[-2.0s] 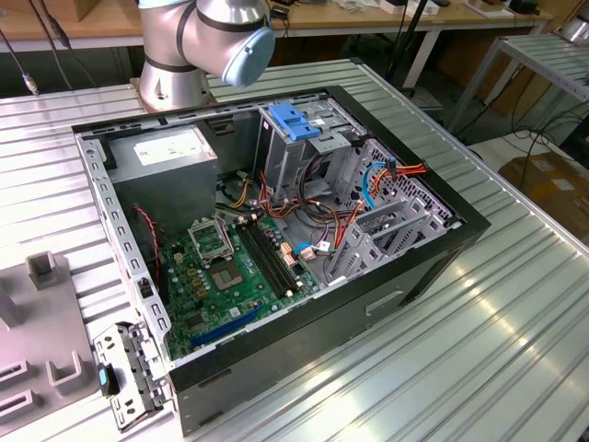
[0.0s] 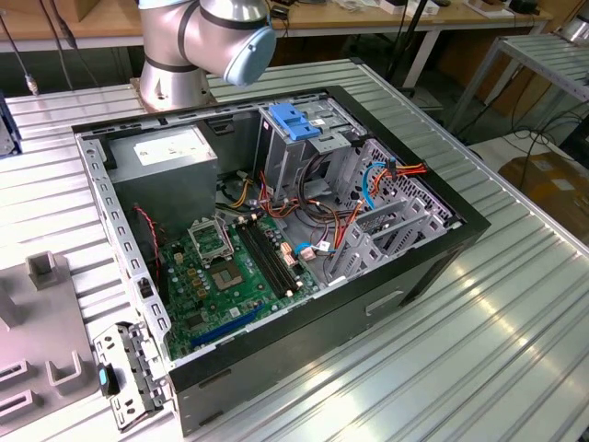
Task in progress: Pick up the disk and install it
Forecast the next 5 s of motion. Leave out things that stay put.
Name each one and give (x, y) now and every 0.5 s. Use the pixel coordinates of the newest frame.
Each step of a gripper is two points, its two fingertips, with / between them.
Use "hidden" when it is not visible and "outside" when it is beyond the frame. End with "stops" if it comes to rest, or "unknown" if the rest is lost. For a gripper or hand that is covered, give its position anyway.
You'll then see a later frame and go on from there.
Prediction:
hard disk in blue caddy: (2, 124) (3, 117) (4, 110) (5, 105) (5, 100) (6, 94) (7, 86) (7, 80) (9, 75) (12, 73) (15, 72)

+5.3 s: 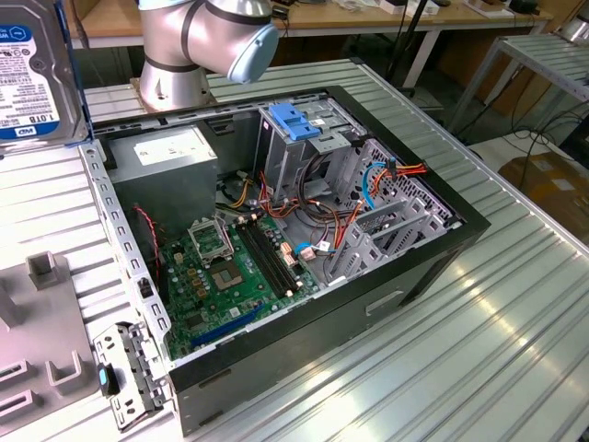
hard disk in blue caddy: (17, 71) (25, 70) (33, 69) (41, 69) (47, 68) (53, 68) (59, 68) (65, 68) (70, 67) (79, 67) (89, 67)
gripper: outside outside outside outside outside outside outside/(1, 46) (6, 29)/(9, 45) (14, 29)/(17, 44) (21, 28)/(25, 44) (27, 28)/(32, 44)

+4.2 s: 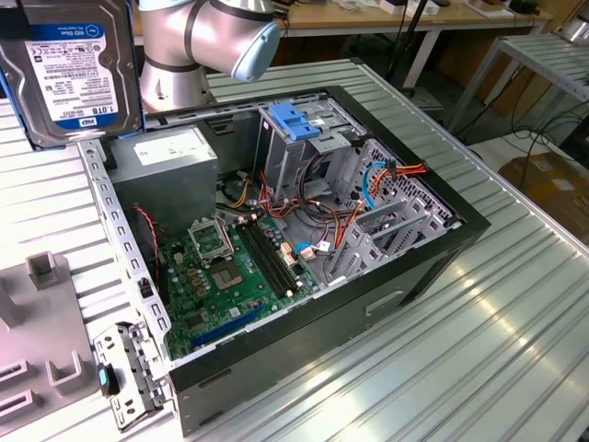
hard disk in blue caddy: (73, 67) (83, 67) (93, 67) (104, 67) (114, 67) (124, 67) (134, 66) (148, 66) (162, 65) (173, 64) (187, 63)
gripper: (17, 29)/(21, 44) (24, 28)/(28, 44) (30, 28)/(34, 43) (39, 29)/(44, 45) (72, 31)/(78, 46) (81, 30)/(87, 45) (92, 30)/(99, 45) (103, 29)/(111, 44) (124, 29)/(132, 43) (134, 29)/(143, 43) (150, 29)/(159, 43)

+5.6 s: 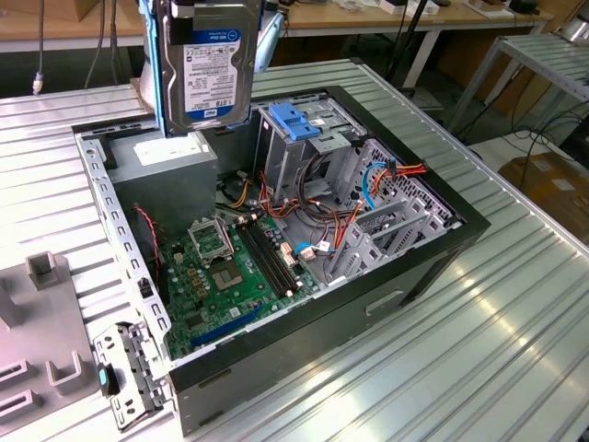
hard disk in blue caddy: (206, 63) (211, 63) (213, 63) (213, 63) (215, 65) (217, 67) (218, 69) (219, 70) stops
gripper: (171, 31)/(180, 44) (179, 31)/(189, 44) (179, 31)/(189, 44) (180, 32)/(190, 45) (181, 33)/(191, 46) (183, 35)/(193, 48) (184, 37)/(194, 50) (185, 38)/(195, 52) (186, 39)/(196, 53) stops

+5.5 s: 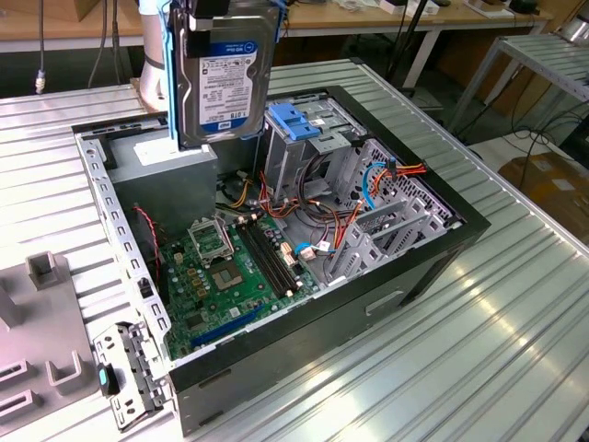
hard disk in blue caddy: (223, 75) (223, 75) (225, 77) (226, 79) (226, 80) (227, 81) (228, 83) (229, 84) (231, 86) stops
gripper: (189, 43)/(200, 57) (190, 44)/(201, 58) (191, 46)/(202, 60) (192, 47)/(203, 61) (193, 48)/(204, 62) (194, 49)/(205, 64) (195, 51)/(207, 66) (197, 53)/(208, 67) (198, 54)/(209, 69) stops

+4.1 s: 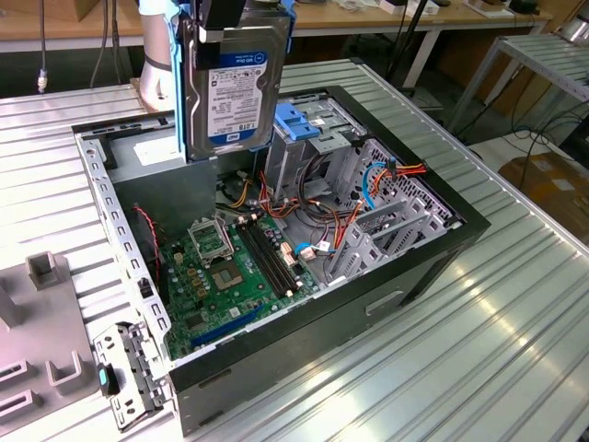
hard disk in blue caddy: (231, 87) (232, 88) (233, 89) (235, 90) (236, 92) (237, 93) (238, 94) (239, 95) stops
gripper: (198, 54)/(209, 69) (199, 56)/(211, 71) (200, 57)/(212, 72) (202, 59)/(213, 74) (203, 60)/(215, 75) (204, 62)/(216, 77) (205, 63)/(217, 78) (205, 64)/(217, 79) stops

